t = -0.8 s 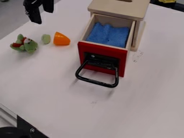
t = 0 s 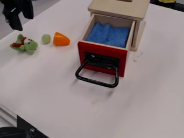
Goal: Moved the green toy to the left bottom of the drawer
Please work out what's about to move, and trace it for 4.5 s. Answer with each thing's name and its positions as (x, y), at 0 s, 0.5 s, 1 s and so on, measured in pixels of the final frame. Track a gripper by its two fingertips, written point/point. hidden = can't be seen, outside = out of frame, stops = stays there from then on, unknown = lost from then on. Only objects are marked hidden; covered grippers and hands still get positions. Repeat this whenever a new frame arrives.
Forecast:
green plush frog toy: (25, 45) (24, 45) (22, 44) (19, 44) (12, 34) (19, 40) (25, 49) (29, 64) (34, 78) (35, 86)
black robot gripper: (19, 30)/(30, 18) (15, 43)/(26, 32) (20, 55)/(29, 44) (19, 54)/(26, 45) (12, 44)/(20, 35) (18, 51)/(26, 41) (23, 60)/(32, 49) (26, 73)/(38, 61) (29, 86)/(44, 72) (26, 81)/(44, 67)

